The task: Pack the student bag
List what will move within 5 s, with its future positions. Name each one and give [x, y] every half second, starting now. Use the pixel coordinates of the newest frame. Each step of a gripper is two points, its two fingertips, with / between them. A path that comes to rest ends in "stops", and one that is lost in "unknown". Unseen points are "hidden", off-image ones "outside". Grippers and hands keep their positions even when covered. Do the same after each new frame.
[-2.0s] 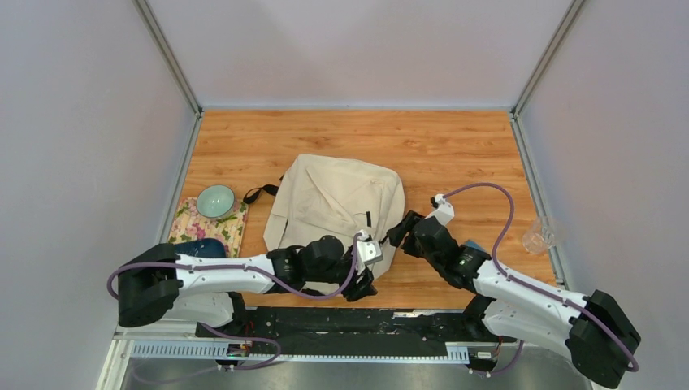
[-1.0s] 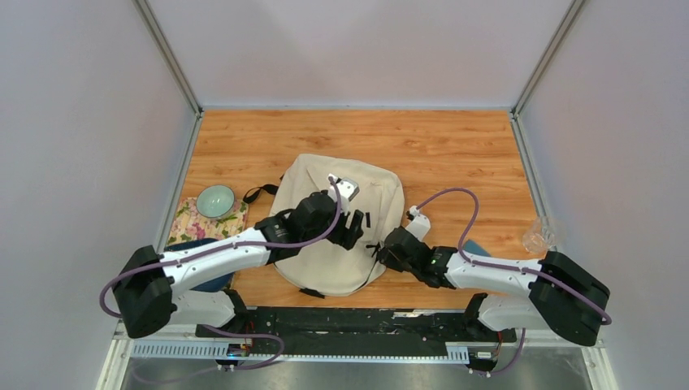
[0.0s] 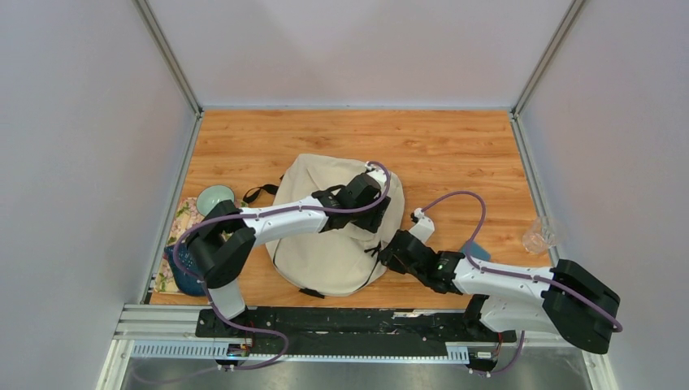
robot's left gripper: [364, 215]/[380, 223] [367, 217]/[372, 220] [370, 220]/[370, 220] [372, 221]/[372, 221] [376, 221]/[376, 221] [373, 221]/[373, 221] [365, 218]/[377, 226] [366, 214]/[380, 222] [366, 216]/[377, 224] [369, 222]/[369, 222] [369, 213]/[369, 213]
robot's right gripper: [379, 254]/[384, 256] [380, 255]/[385, 257] [380, 254]/[389, 258] [391, 244]/[401, 249] [384, 243]/[394, 248] [368, 227]/[378, 232] [378, 230]/[387, 235] [392, 237]/[399, 242] [393, 239]/[400, 244] stops

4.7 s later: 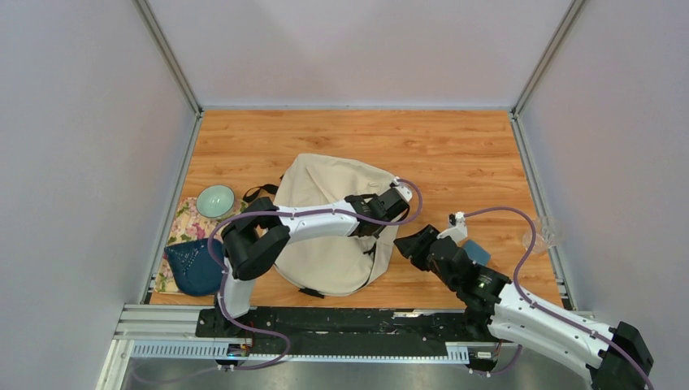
robot's left gripper: [370, 222]/[370, 222] [369, 210]/[369, 210] [362, 215]/[362, 215] [359, 215]/[359, 215] [341, 207]/[341, 207] [308, 209]/[308, 209] [300, 217]/[308, 219] [283, 216]/[305, 222] [276, 213]/[300, 218] [280, 216]/[304, 223] [274, 238]/[298, 240]
robot's right gripper: [395, 241]/[403, 246] [390, 244]/[398, 249] [369, 228]/[377, 234] [366, 228]/[366, 228] [377, 225]/[377, 225] [390, 225]/[390, 225] [393, 226]/[401, 233] [400, 225]/[417, 236] [415, 219]/[432, 235] [411, 229]/[427, 243] [409, 235]/[428, 251]

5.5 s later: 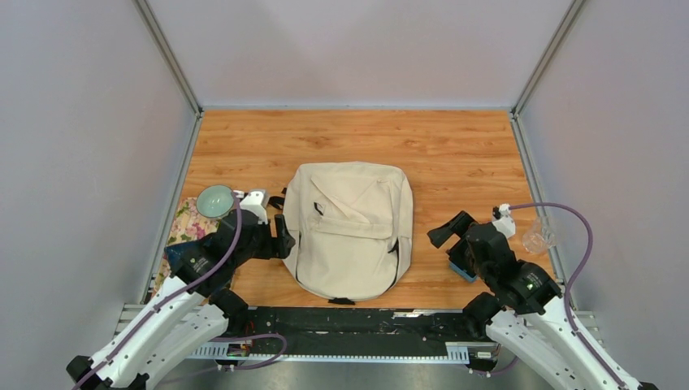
small blue wallet: [468, 263] [468, 263] [468, 263] [462, 257] [449, 245] [434, 232] [433, 232] [432, 231] [430, 230] [426, 228] [425, 227]
robot's left gripper: [269, 238]/[294, 240] [276, 233]/[300, 235] [280, 231]/[304, 234] [285, 228]/[308, 232] [293, 229]/[315, 233] stops
robot's right gripper: [430, 233]/[453, 252] [456, 241]/[478, 266] [459, 242]/[481, 268] [459, 247]/[479, 272] [439, 230]/[454, 244] [434, 234]/[445, 243] [436, 231]/[455, 247] [437, 222]/[455, 238] [437, 222]/[444, 228] [435, 222]/[437, 224] [432, 219]/[437, 224]

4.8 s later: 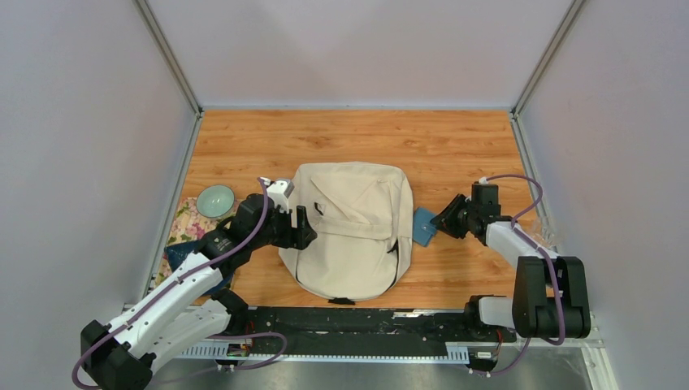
small blue wallet: [425, 227] [424, 226] [428, 225] [434, 222] [422, 216] [403, 215] [387, 217] [382, 216] [382, 216] [378, 220] [376, 222]
robot's left gripper: [294, 230]/[315, 234] [293, 229]/[315, 233] [292, 231]/[315, 235] [295, 227]/[318, 231] [321, 213]/[341, 219] [351, 204]/[362, 210] [363, 208]/[370, 211] [375, 211]/[376, 211] [374, 214]/[374, 214] [369, 218]/[369, 218] [368, 220]/[368, 220]
robot's right gripper: [432, 219]/[437, 224] [432, 219]/[434, 221] [438, 216]/[438, 216] [447, 214]/[447, 214] [429, 208]/[429, 208] [410, 205]/[410, 205] [396, 205]/[396, 205] [391, 204]/[391, 204] [393, 201]/[398, 205] [396, 212]/[408, 217] [395, 218]/[406, 222]

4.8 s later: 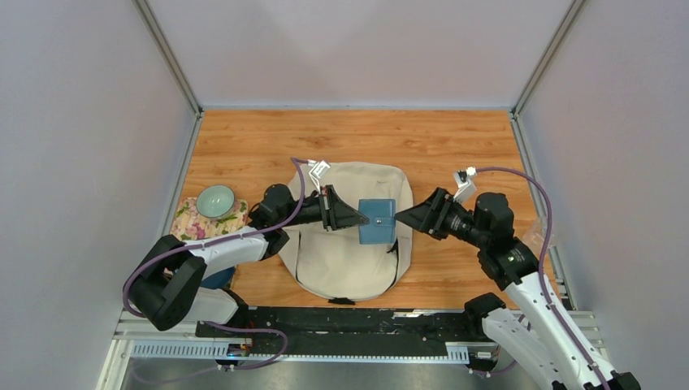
small blue wallet: [377, 221] [376, 224] [377, 223] [378, 225] [376, 227] [378, 228] [392, 229] [396, 231] stops
robot's left gripper: [369, 219]/[369, 219] [368, 221]/[368, 221] [369, 221]/[369, 221] [369, 221]/[370, 222] [368, 224]/[370, 224] [365, 224]/[370, 226] [341, 207]/[358, 212] [336, 206]/[359, 210] [333, 209]/[357, 210] [339, 211]/[361, 211] [351, 212]/[351, 212]
robot's right gripper: [396, 215]/[407, 220] [392, 216]/[402, 221] [381, 220]/[389, 223] [379, 223]/[383, 225] [379, 223]/[381, 224] [381, 225]/[383, 225] [395, 226]/[398, 227] [399, 229]/[401, 230] stops

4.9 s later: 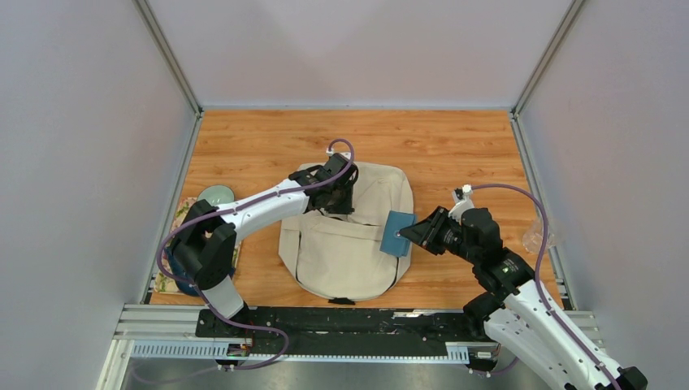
cream backpack: [348, 229] [348, 229] [348, 229] [348, 229] [351, 229] [363, 229] stops
small blue wallet: [398, 234] [385, 238] [369, 241] [354, 242] [360, 232] [375, 227] [378, 221] [375, 216] [374, 214] [374, 214] hidden
robot's left gripper: [351, 212]/[351, 212] [353, 206]/[353, 206] [354, 201]/[354, 201] [351, 201]/[351, 201] [354, 204]/[354, 204] [365, 205]/[365, 205] stops
robot's right gripper: [401, 231]/[403, 233] [392, 236]/[394, 237] [369, 242]/[370, 244] [355, 240]/[357, 241] [367, 220]/[369, 222] [385, 211]/[386, 213] [379, 207]/[380, 209] [368, 198]/[368, 200] [378, 204]/[385, 215] [379, 215]/[380, 216] [363, 205]/[363, 205]

